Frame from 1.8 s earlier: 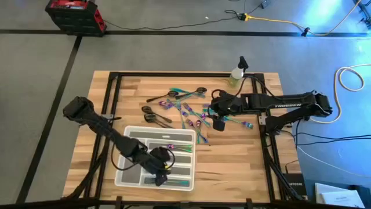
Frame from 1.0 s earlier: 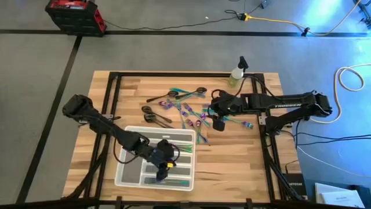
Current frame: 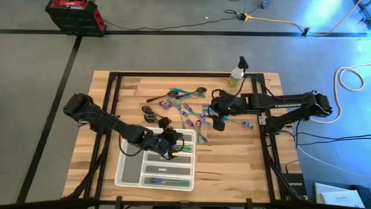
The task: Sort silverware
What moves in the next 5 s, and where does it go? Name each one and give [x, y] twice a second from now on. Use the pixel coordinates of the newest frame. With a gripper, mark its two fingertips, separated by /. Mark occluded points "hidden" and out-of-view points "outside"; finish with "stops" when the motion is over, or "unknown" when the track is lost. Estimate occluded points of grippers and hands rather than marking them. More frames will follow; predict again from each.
left gripper: [176, 149]/[181, 136] [179, 143]/[185, 133] [181, 136]/[187, 129] [177, 130]/[182, 122] [174, 128]/[179, 118] [174, 128]/[177, 118] stops
right gripper: [208, 109]/[207, 116] [203, 105]/[202, 114] [200, 101]/[197, 111] [196, 102]/[194, 111] [193, 108]/[191, 115] [193, 113]/[190, 120] [195, 115]/[191, 122] [196, 114]/[192, 121] [197, 113]/[193, 120] stops

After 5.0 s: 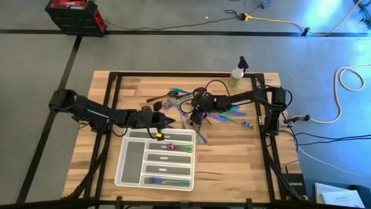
left gripper: [173, 128]/[176, 120] [173, 128]/[176, 120] [173, 128]/[176, 120] [174, 128]/[176, 123] [176, 127]/[177, 119] [179, 125]/[178, 115] [183, 122]/[181, 112] [185, 122]/[182, 112] [185, 121]/[183, 111] [185, 119]/[183, 112] [185, 117]/[184, 113]
right gripper: [196, 111]/[192, 119] [195, 110]/[192, 117] [194, 110]/[193, 113] [191, 106]/[190, 108] [191, 112]/[190, 114] [191, 117]/[190, 119] [190, 118]/[189, 120] [189, 118]/[189, 120] stops

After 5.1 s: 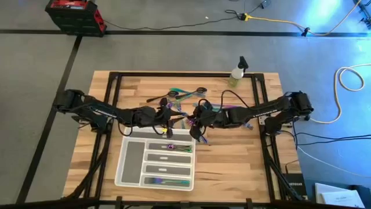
iridescent fork: [196, 117] [196, 117] [196, 118] [196, 120] [196, 117] [197, 116] [198, 117] [199, 117] [198, 119] [197, 121] [188, 122]
left gripper: [185, 117]/[184, 114] [185, 116]/[184, 114] [184, 115]/[184, 113] [183, 115]/[183, 113] [183, 109]/[183, 108] [183, 110]/[184, 108] [184, 113]/[184, 111] [185, 116]/[185, 114] [183, 117]/[183, 116] [181, 119]/[181, 117] [172, 120]/[173, 118]
right gripper: [187, 116]/[187, 118] [188, 115]/[187, 119] [191, 114]/[188, 121] [197, 113]/[191, 124] [201, 119]/[193, 127] [202, 120]/[193, 126] [202, 118]/[194, 125] [202, 117]/[195, 123] [203, 123]/[195, 129] [205, 131]/[196, 137] [209, 140]/[200, 146]

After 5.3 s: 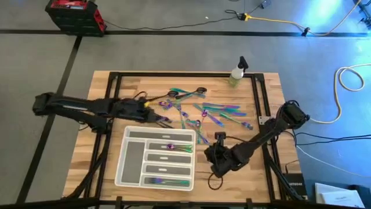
iridescent fork: [176, 120] [171, 145] [174, 168] [174, 176] [173, 181] [172, 182] stops
left gripper: [161, 120]/[162, 117] [152, 145]/[152, 143] [157, 169]/[157, 167] [157, 177]/[157, 175] [157, 182]/[157, 180] [156, 183]/[156, 180] [155, 184]/[155, 180] [155, 184]/[155, 180] [155, 185]/[155, 179] [152, 187]/[153, 179] [150, 188]/[151, 178]

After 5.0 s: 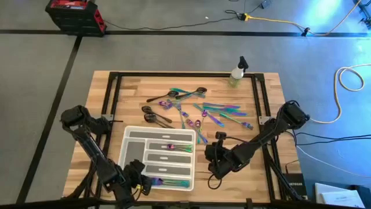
black spoon: [163, 96] [163, 96] [163, 96] [163, 96] [163, 96] [163, 96] [163, 96] [163, 96] [177, 86] [193, 95] [196, 99]
left gripper: [150, 188]/[151, 178] [155, 176]/[158, 165] [159, 142]/[163, 132] [155, 121]/[159, 113] [159, 106]/[161, 96] [162, 103]/[161, 95] [162, 101]/[161, 95] [163, 98]/[162, 96] [178, 89]/[177, 87] [194, 97]/[193, 95] [196, 101]/[196, 99]
right gripper: [213, 145]/[205, 152] [209, 135]/[201, 143] [195, 116]/[191, 125] [198, 113]/[197, 121] [197, 111]/[195, 120] [197, 110]/[196, 117] [195, 109]/[194, 114] [194, 109]/[193, 111] [193, 109]/[193, 111] [192, 105]/[192, 107] [190, 104]/[191, 110]

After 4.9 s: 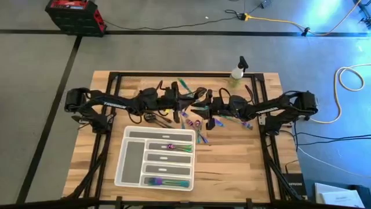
black spoon: [195, 99] [197, 101] [197, 101] [197, 101] [197, 101] [197, 102] [197, 102] [196, 102] [196, 102] [196, 104] [196, 107]
left gripper: [196, 100]/[195, 98] [198, 103]/[197, 100] [197, 103]/[197, 100] [197, 103]/[197, 100] [197, 103]/[197, 100] [197, 103]/[197, 100] [197, 103]/[197, 100] [196, 105]/[196, 99] [194, 107]/[195, 98] [191, 107]/[192, 99] [187, 108]/[188, 101]

